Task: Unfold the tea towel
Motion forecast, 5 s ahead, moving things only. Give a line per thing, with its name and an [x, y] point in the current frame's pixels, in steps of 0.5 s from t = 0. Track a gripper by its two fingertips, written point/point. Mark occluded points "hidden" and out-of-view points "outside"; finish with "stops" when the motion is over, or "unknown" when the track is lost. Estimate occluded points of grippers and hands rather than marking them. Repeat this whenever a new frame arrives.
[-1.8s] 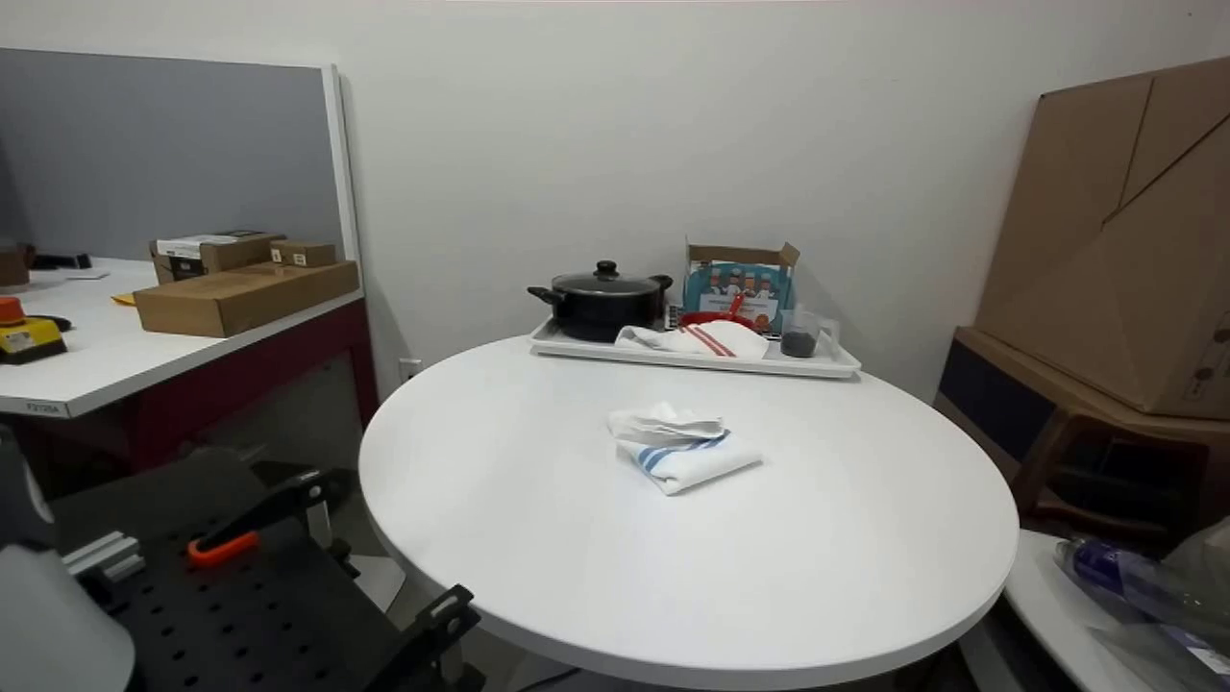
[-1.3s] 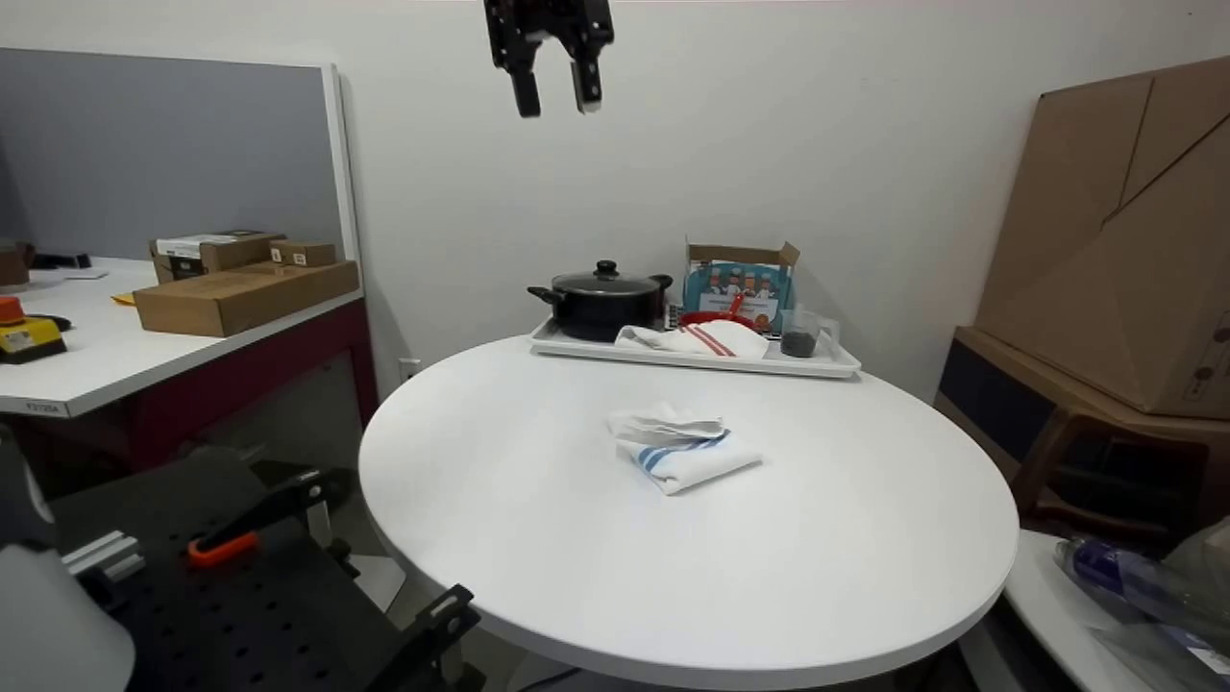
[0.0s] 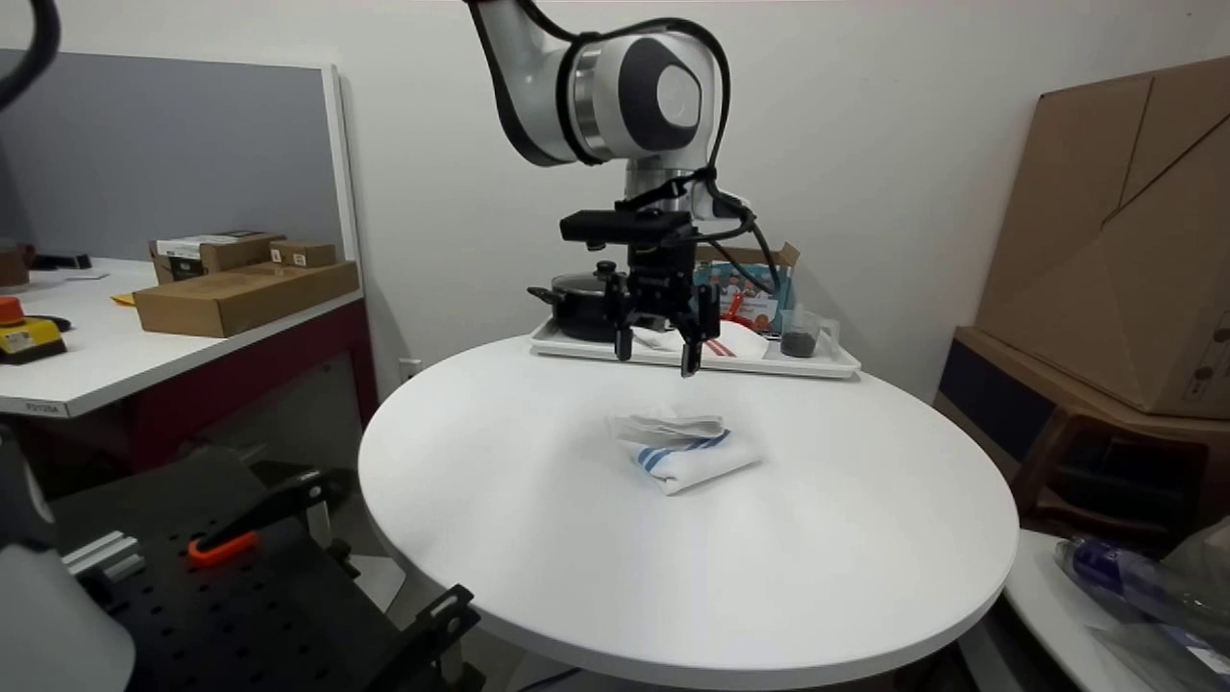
white tea towel with blue stripes: [680, 448] [680, 448] [680, 448] [680, 448] [682, 448] [688, 444] [698, 434] [710, 373] [759, 403] [790, 441] [781, 483]
gripper: [688, 374]/[628, 360] [684, 390]/[627, 377] [674, 410]/[620, 395] [667, 421]/[615, 407] [656, 428]/[622, 420] [662, 416]/[658, 415] [682, 381]/[679, 381] [721, 299]/[718, 299] [802, 305]/[800, 305] [784, 388]/[781, 387] [769, 423]/[766, 422]

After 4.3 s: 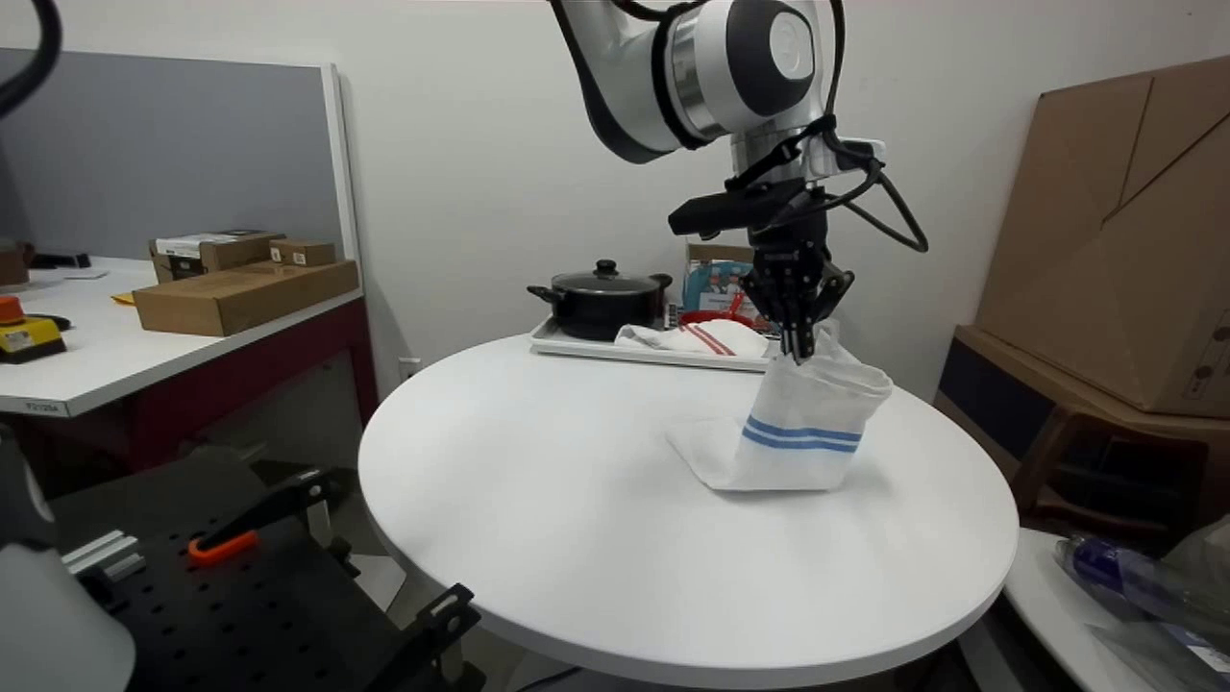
white tea towel with blue stripes: [794, 427] [784, 469] [774, 512] [771, 545] stops
gripper: [802, 363]/[798, 362] [765, 412]/[762, 411] [786, 450]/[783, 449] [778, 487]/[748, 468] [765, 481]/[705, 443] [845, 459]/[744, 432] [891, 468]/[777, 448] [946, 525]/[820, 495] [902, 542]/[794, 500] [870, 574]/[771, 530] [868, 589]/[771, 544]

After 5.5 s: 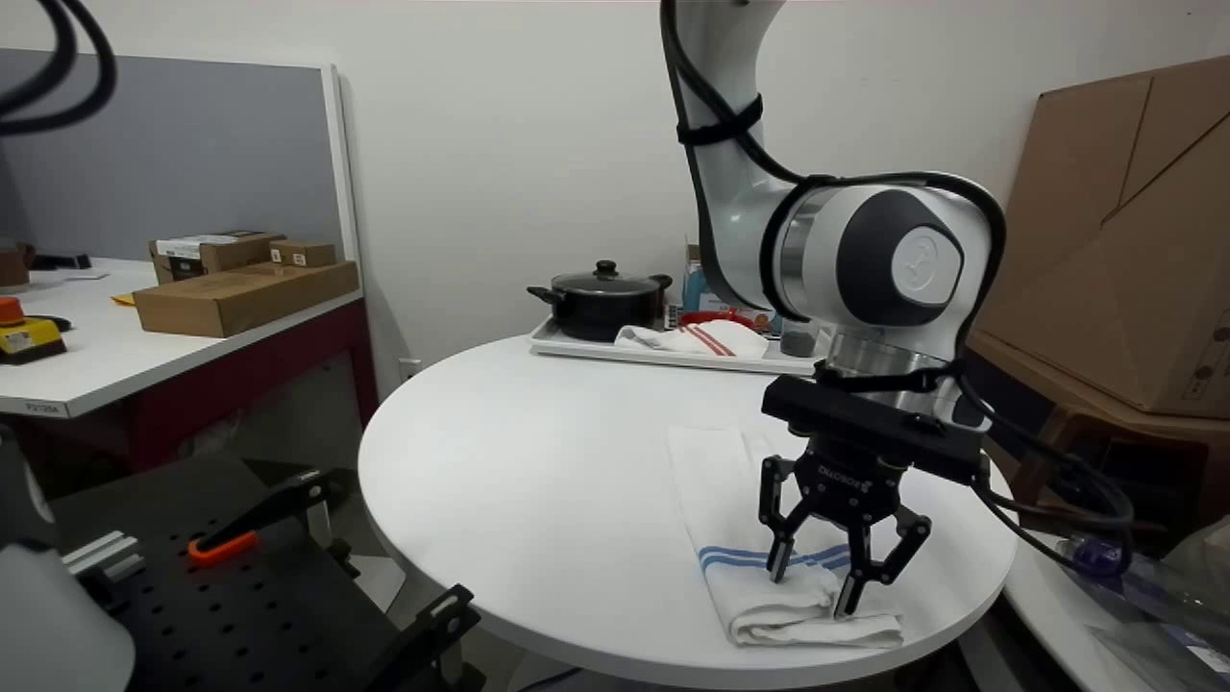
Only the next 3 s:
white tea towel with blue stripes: [771, 546] [770, 544] [765, 515] [707, 501] [652, 498] [608, 512] [592, 515]
gripper: [841, 614]/[779, 581] [811, 615]/[797, 607] [794, 524]/[786, 520] [675, 439]/[668, 437] [533, 437]/[527, 435] [491, 462]/[475, 460] [518, 459]/[452, 451]

